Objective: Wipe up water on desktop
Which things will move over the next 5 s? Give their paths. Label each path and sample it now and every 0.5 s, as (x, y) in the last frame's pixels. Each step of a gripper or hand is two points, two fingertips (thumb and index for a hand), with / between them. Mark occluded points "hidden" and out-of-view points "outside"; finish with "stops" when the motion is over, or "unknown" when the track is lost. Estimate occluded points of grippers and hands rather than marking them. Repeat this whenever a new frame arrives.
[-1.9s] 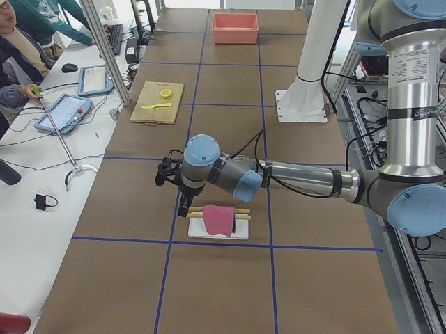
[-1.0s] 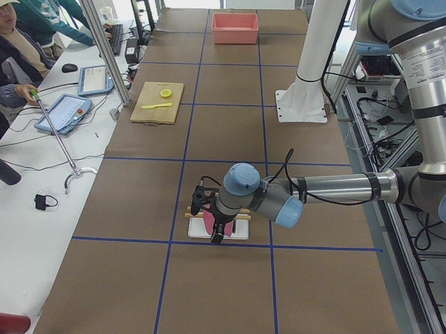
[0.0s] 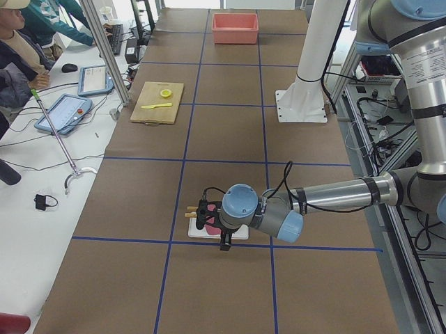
pink cloth: (219, 220) (219, 220) (219, 220) (219, 220) (219, 220) (219, 220) (219, 220) (218, 219) (218, 217) (216, 214) (213, 188)
black computer mouse: (70, 68) (70, 68) (70, 68) (70, 68) (70, 68) (70, 68) (70, 68) (71, 67) (73, 64) (76, 62) (82, 62)
hand of person in teal jacket on the left: (95, 40)/(100, 42) (95, 40)/(100, 43) (96, 41)/(101, 44) (96, 42)/(101, 45) (96, 42)/(101, 45) (96, 42)/(101, 45) (96, 42)/(101, 45) (92, 45)/(97, 47) (83, 52)/(88, 55) (74, 58)/(79, 62) (81, 58)/(87, 61)
robot's left gripper: (223, 242)/(226, 218) (216, 239)/(217, 214) (215, 233)/(216, 211) (213, 228)/(214, 208) (212, 227)/(213, 208) (213, 225)/(214, 208) (214, 223)/(214, 208) (214, 222)/(215, 209) (214, 216)/(214, 212) (213, 205)/(214, 204) (210, 181)/(210, 180)

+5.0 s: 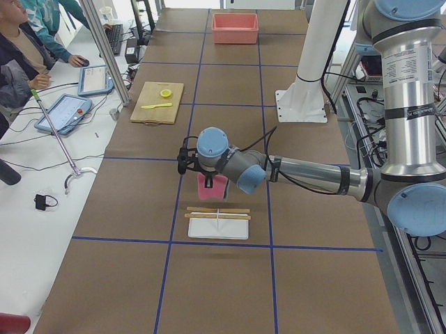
pink cloth: (213, 186) (216, 144) (220, 102) (222, 73) (222, 64) (224, 61) (227, 59) (229, 59) (232, 63) (235, 67) (237, 69)
hand of person in teal jacket on the left: (82, 58)/(87, 61) (81, 57)/(87, 61) (81, 57)/(87, 61) (76, 53)/(81, 58) (65, 44)/(69, 49) (71, 36)/(74, 41) (78, 28)/(79, 33) (82, 23)/(83, 29) outside outside outside
hand of person in teal jacket on the right: (107, 29)/(112, 28) (107, 29)/(112, 28) (107, 29)/(112, 28) (95, 32)/(100, 32) (66, 39)/(69, 44) (72, 32)/(75, 36) (79, 24)/(82, 28) (84, 19)/(86, 24) outside outside outside
robot's left gripper: (209, 177)/(209, 176) (205, 120)/(205, 119) (215, 79)/(214, 78) (221, 64)/(221, 63) (220, 56)/(220, 55) (224, 53)/(223, 53) (226, 51)/(226, 50) (226, 50)/(226, 50) (224, 51)/(221, 47) (214, 62)/(202, 47) (198, 88)/(190, 70)
robot's right gripper: (232, 5)/(229, 1) (229, 11)/(223, 8) (223, 24)/(216, 22) (227, 39)/(218, 37) (235, 51)/(225, 48) (235, 53)/(224, 49) (235, 55)/(225, 50) (231, 55)/(229, 54) (231, 55)/(230, 54) (237, 66)/(237, 66) (244, 81)/(244, 80)

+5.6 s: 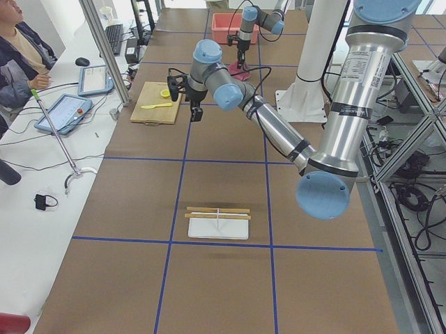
pink cloth: (239, 71) (241, 83) (242, 88) (238, 75) (237, 72) (238, 75) (238, 71) (235, 47) (233, 20) (236, 15) (239, 16)
hand of person in dark jacket on the left: (46, 74)/(51, 79) (46, 74)/(51, 79) (46, 74)/(51, 79) (46, 74)/(51, 79) (46, 74)/(51, 78) (46, 74)/(52, 78) (48, 74)/(53, 78) (49, 73)/(54, 77) (50, 73)/(56, 76) (50, 75)/(59, 78) (51, 75)/(61, 79)
hand of person in dark jacket on the right: outside outside outside outside outside (47, 42)/(47, 45) (65, 43)/(73, 44) (71, 44)/(82, 44) stops
robot's left gripper: (193, 121)/(188, 102) (191, 143)/(190, 123) (191, 150)/(190, 130) (190, 158)/(190, 138) (191, 163)/(191, 142) (191, 170)/(192, 149) (190, 173)/(192, 152) (191, 178)/(194, 156) (191, 184)/(194, 163) (190, 192)/(194, 170) (194, 203)/(198, 181)
robot's right gripper: (239, 70)/(238, 70) (240, 81)/(240, 80) (243, 93)/(243, 92) (238, 76)/(238, 75) (235, 67)/(234, 66) (241, 84)/(241, 84) (237, 79)/(237, 79) (234, 46)/(234, 46) (232, 16)/(232, 15) (239, 6)/(238, 6) (240, 9)/(238, 6)

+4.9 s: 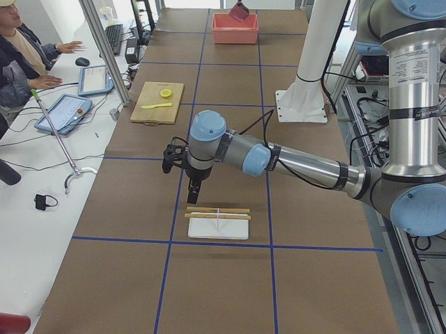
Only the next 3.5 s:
pink cloth: (239, 12) (238, 30) stops
hand of person in dark jacket on the right: (72, 43)/(82, 42) (72, 45)/(84, 47) (72, 45)/(84, 47) (73, 42)/(82, 47) (74, 37)/(80, 47) (72, 38)/(77, 46) (70, 39)/(75, 45) (68, 40)/(73, 44)
robot's left gripper: (191, 201)/(195, 179) (206, 219)/(210, 195) (218, 237)/(220, 212) (226, 246)/(226, 220) (229, 247)/(229, 222) (228, 246)/(229, 220) (225, 241)/(226, 216) (225, 241)/(226, 216)

